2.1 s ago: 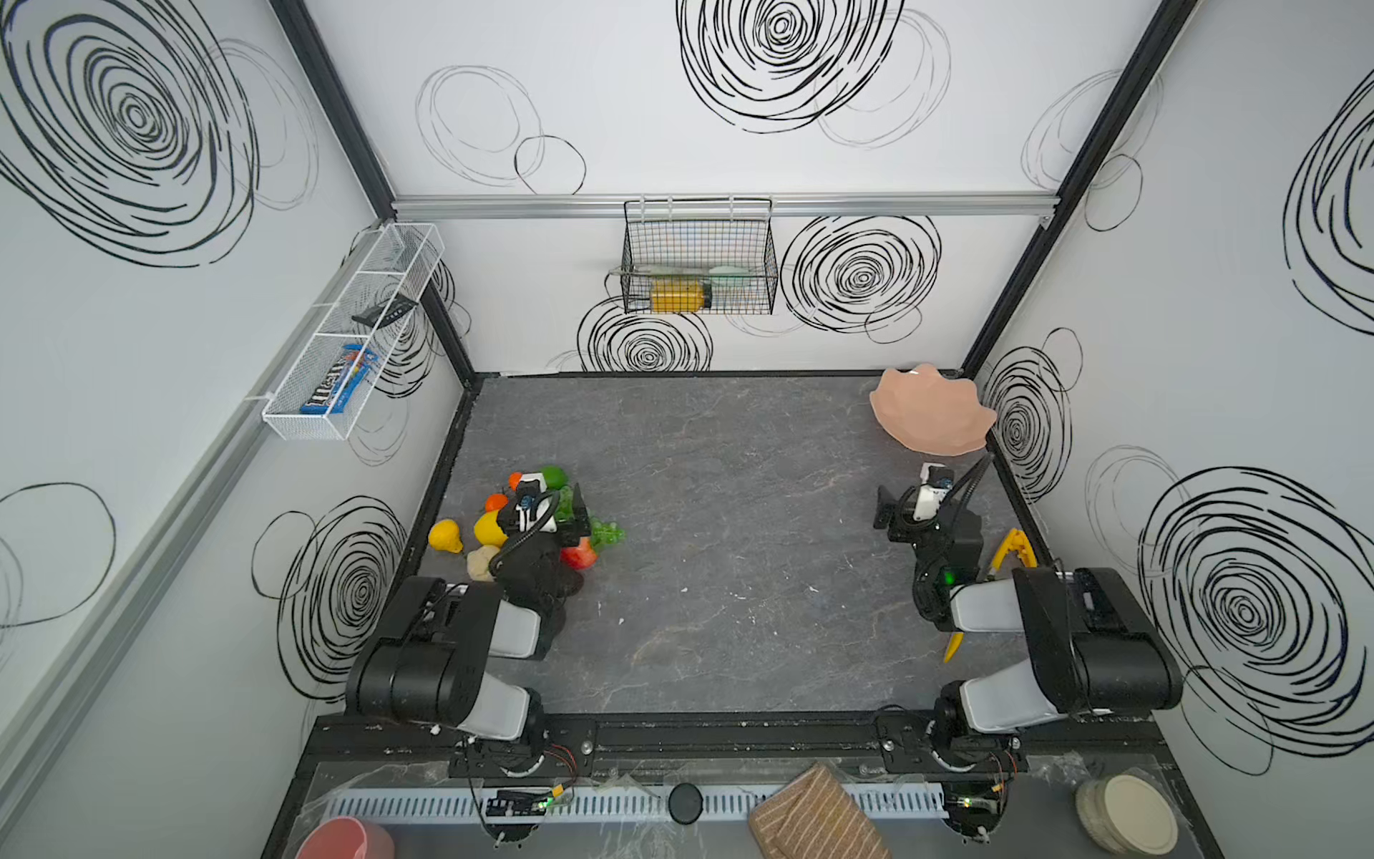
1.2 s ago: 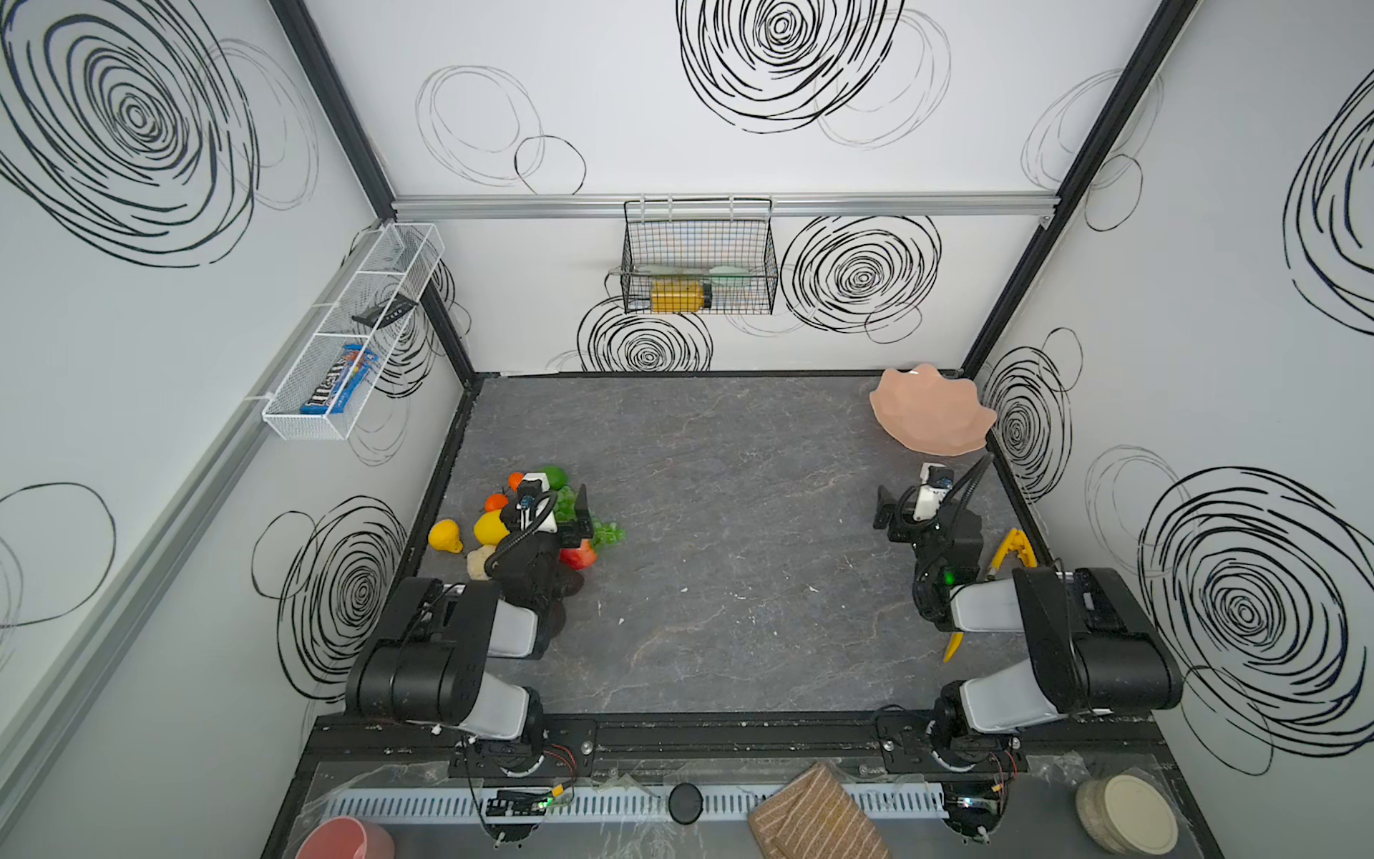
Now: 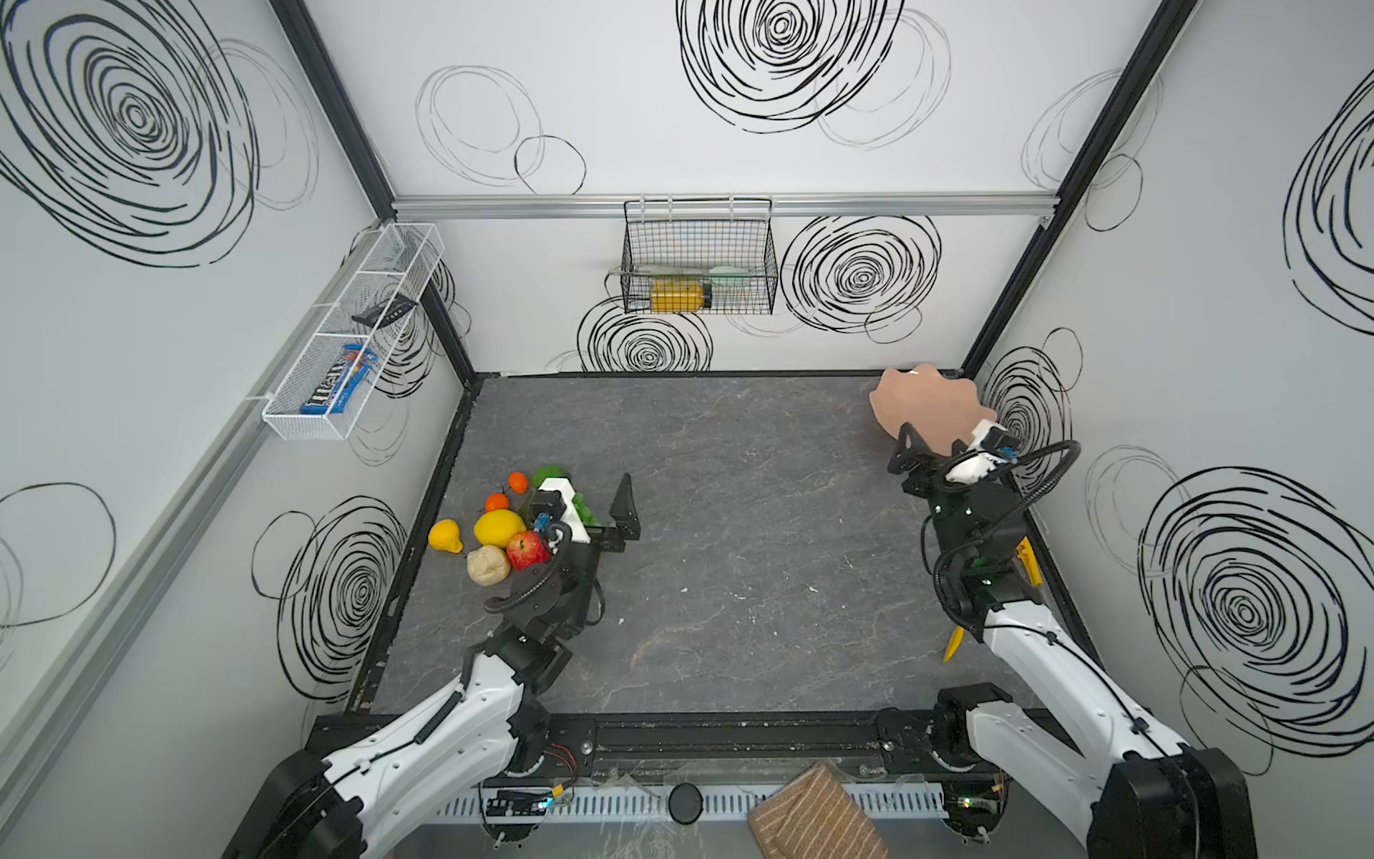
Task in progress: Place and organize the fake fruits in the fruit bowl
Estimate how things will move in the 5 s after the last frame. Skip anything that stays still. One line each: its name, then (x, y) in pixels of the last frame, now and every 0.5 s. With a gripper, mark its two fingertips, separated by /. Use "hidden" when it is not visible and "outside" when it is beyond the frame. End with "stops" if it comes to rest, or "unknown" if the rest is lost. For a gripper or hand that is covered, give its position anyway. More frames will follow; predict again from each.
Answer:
pink scalloped fruit bowl: (932, 410) (932, 410) (932, 410) (928, 411) (908, 417) (844, 447) (764, 495) (726, 552) stops
robot's left gripper: (570, 474)/(627, 475) (630, 510)/(684, 520) (630, 513)/(683, 525) (626, 513)/(679, 523) (622, 516)/(675, 524) (599, 509)/(654, 511) (578, 515)/(634, 510) (576, 516)/(631, 511) (586, 518)/(639, 515) (615, 515)/(667, 518) (614, 516)/(665, 518)
robot's right gripper: (907, 425)/(956, 443) (961, 432)/(993, 472) (946, 432)/(961, 471) (926, 443)/(932, 460) (924, 461)/(925, 464) (873, 483)/(873, 484) (798, 538)/(799, 539) (780, 576)/(783, 578) (778, 555)/(797, 563) (761, 552)/(787, 557) (783, 518)/(820, 524)

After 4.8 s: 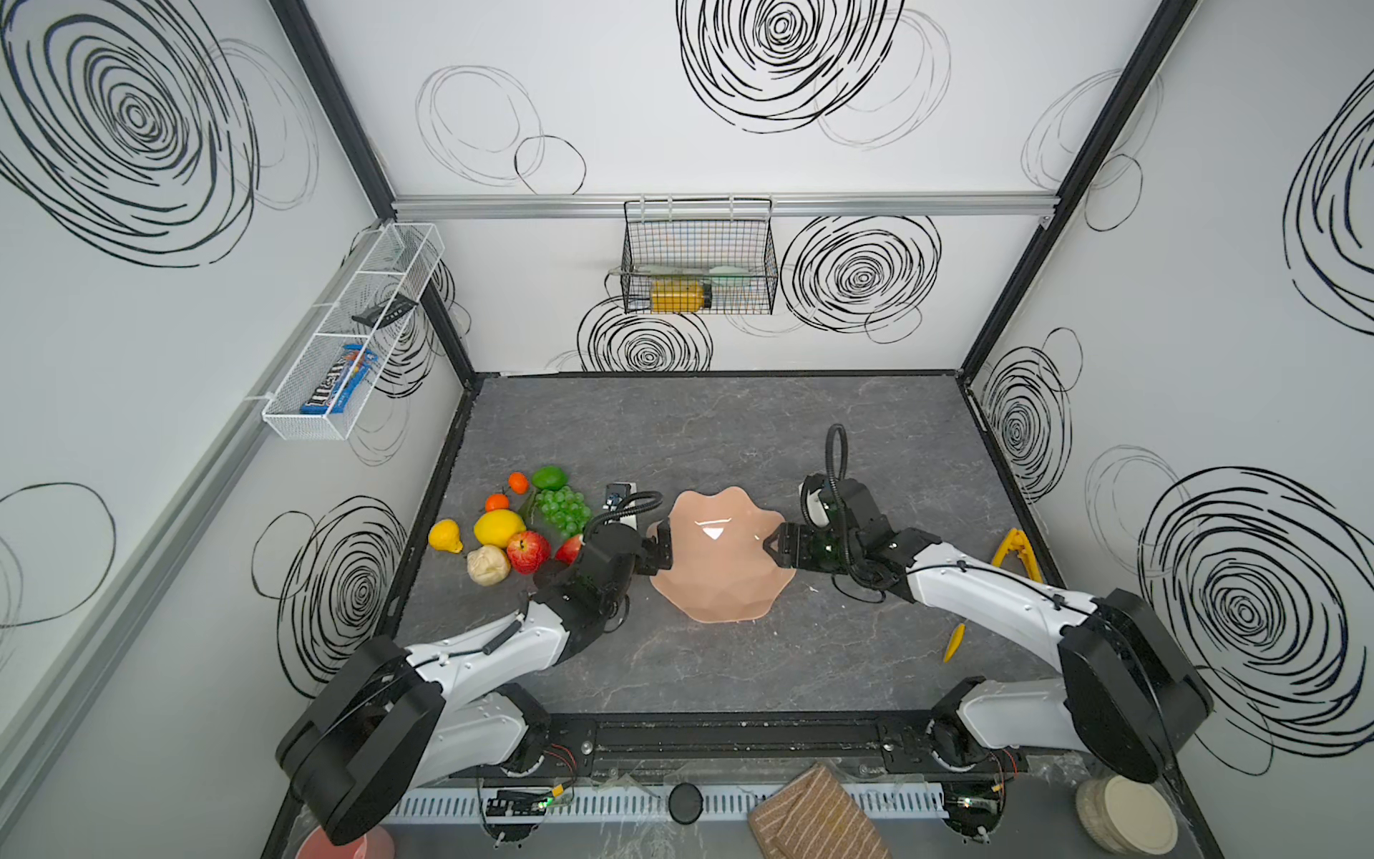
red apple: (526, 550) (526, 550) hidden hidden hidden hidden hidden (646, 494) hidden hidden hidden
robot's left gripper: (617, 518)/(668, 521) (601, 525)/(653, 520) (532, 542)/(580, 514) (508, 556)/(550, 520) (517, 554)/(557, 520) (523, 557)/(558, 527) (526, 552)/(554, 528) (577, 504)/(608, 487) (691, 538)/(727, 539) (702, 555)/(739, 559) (704, 553)/(745, 560)
robot's right gripper: (765, 544)/(797, 549) (817, 509)/(854, 516) (812, 546)/(847, 552) stops

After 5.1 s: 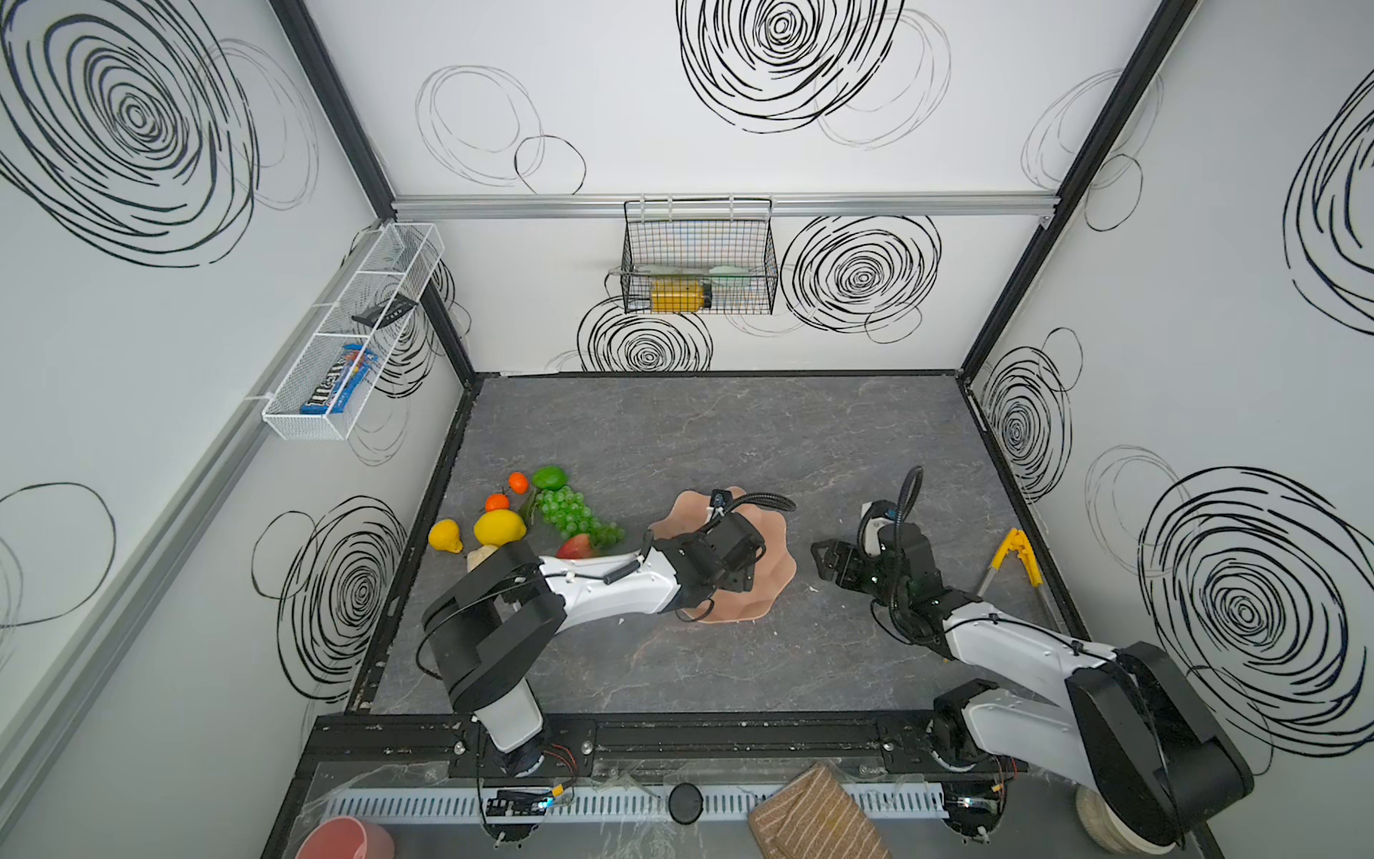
robot's left gripper: (704, 552)/(747, 559) (665, 503)/(716, 504) (508, 520)/(552, 484) (482, 536)/(518, 494) (484, 532)/(514, 497) (493, 529)/(522, 498) (500, 523)/(524, 497) (503, 509)/(530, 480) (498, 531)/(526, 501) (504, 528)/(531, 499) (509, 527)/(532, 502)

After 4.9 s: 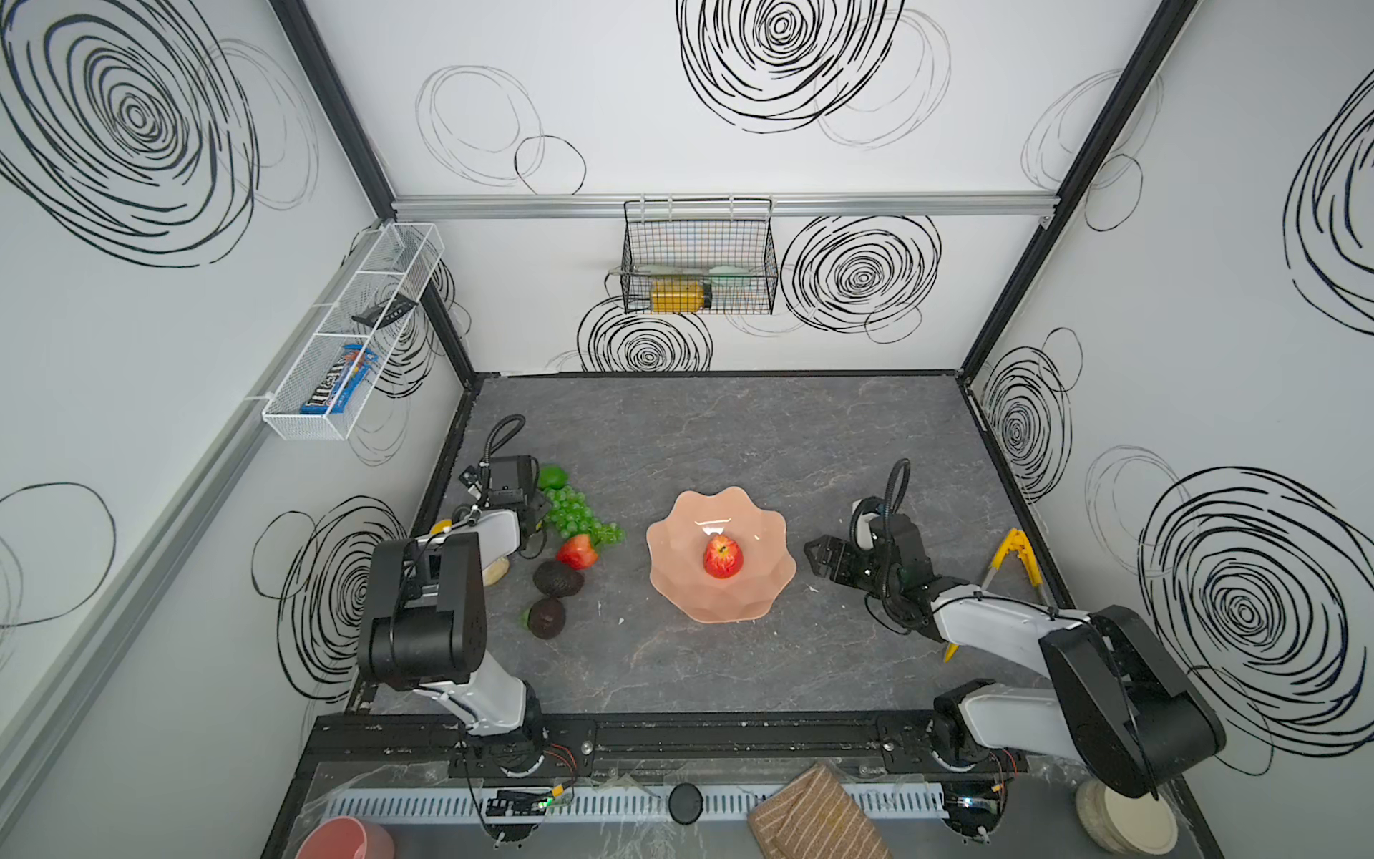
yellow lemon: hidden hidden (653, 479) (723, 527) (744, 548) (746, 552) (747, 555) (752, 539) (754, 533) (755, 529) (744, 534)
robot's left gripper: (508, 527)/(532, 501) (515, 511)/(538, 485) (623, 479)/(654, 474) (719, 514)/(746, 537) (739, 532)/(763, 564) (742, 538)/(765, 571) (739, 537)/(765, 576) (693, 518)/(731, 563) (650, 503)/(700, 533) stops
robot's right gripper: (806, 548)/(842, 559) (806, 548)/(842, 559) (805, 522)/(839, 531) (787, 517)/(813, 522) (749, 550)/(774, 550) (739, 564)/(758, 563) (740, 565)/(756, 563) (755, 541)/(775, 538) (756, 551)/(779, 549) (748, 532)/(772, 529) (734, 541)/(756, 537)

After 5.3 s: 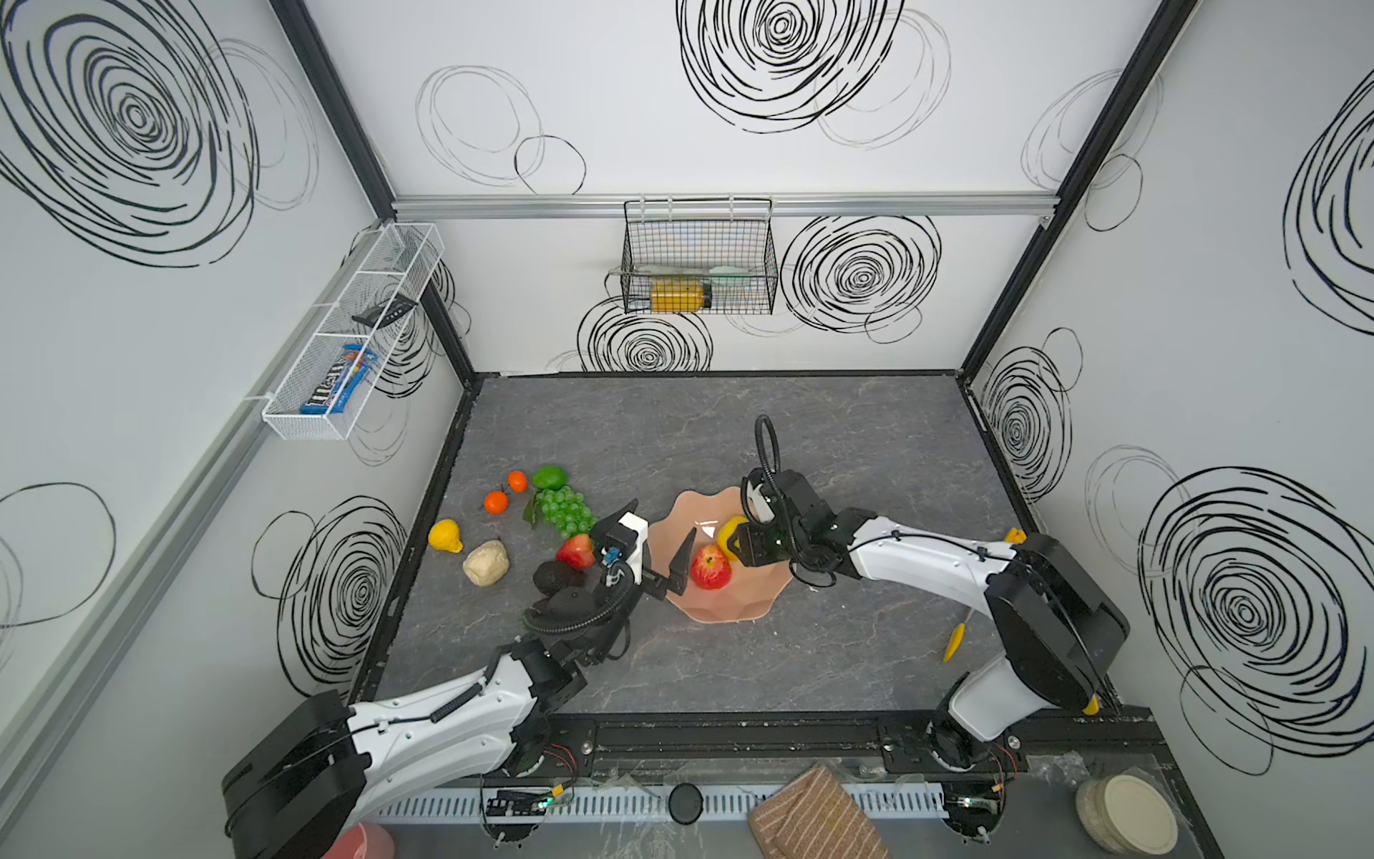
robot's left gripper: (638, 501)/(694, 529) (637, 500)/(693, 527) (637, 500)/(693, 528) (638, 501)/(693, 527) (639, 502)/(693, 528) (629, 484)/(686, 497) (559, 515)/(612, 498) (550, 539)/(599, 523) (528, 548)/(577, 521) (528, 580)/(563, 556) (535, 581)/(565, 560)
robot's right gripper: (730, 545)/(752, 540) (721, 539)/(749, 534) (720, 537)/(751, 531) (722, 536)/(757, 530) (723, 530)/(759, 523) (766, 513)/(805, 506) (796, 550)/(832, 549) stops

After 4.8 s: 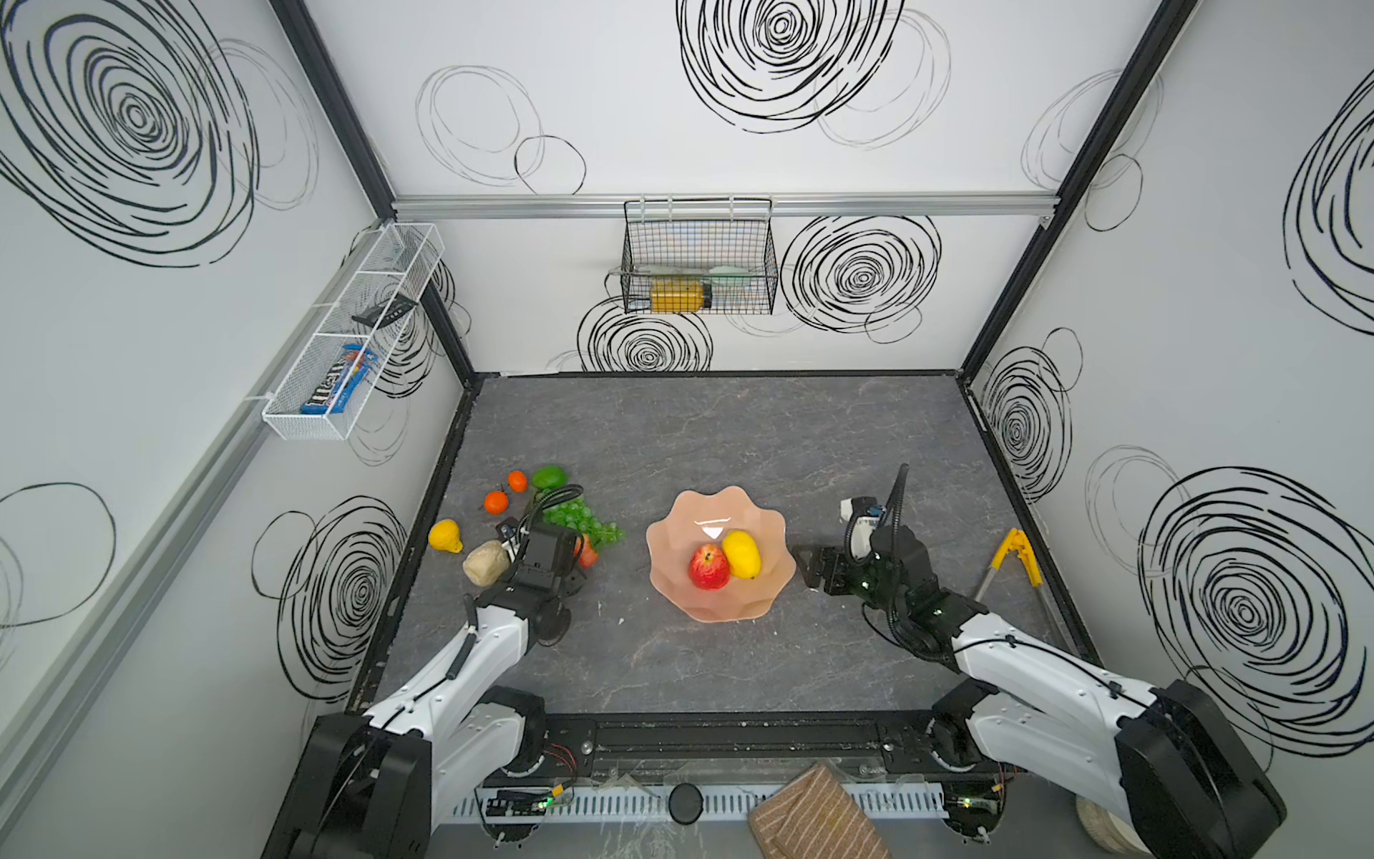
dark avocado: hidden (558, 578) (558, 576) (558, 561) (625, 530) (693, 533) (721, 539) (732, 540) (747, 544) (751, 557) (746, 577)
robot's left gripper: (535, 583)/(566, 561) (541, 574)/(566, 557) (544, 579)/(574, 560) (546, 554)/(571, 537) (618, 526)/(640, 511) (692, 529)/(712, 516) (719, 538)/(738, 525) (728, 538)/(748, 525) (682, 512)/(719, 493) (582, 507)/(633, 494) (560, 525)/(612, 513)
robot's right gripper: (792, 550)/(828, 551) (792, 551)/(828, 552) (792, 552)/(828, 553) (792, 551)/(827, 553) (749, 549)/(779, 541) (717, 571)/(748, 557) (716, 561)/(747, 549) (723, 553)/(742, 545) (738, 547)/(758, 540) (737, 581)/(756, 571) (731, 597)/(750, 587)

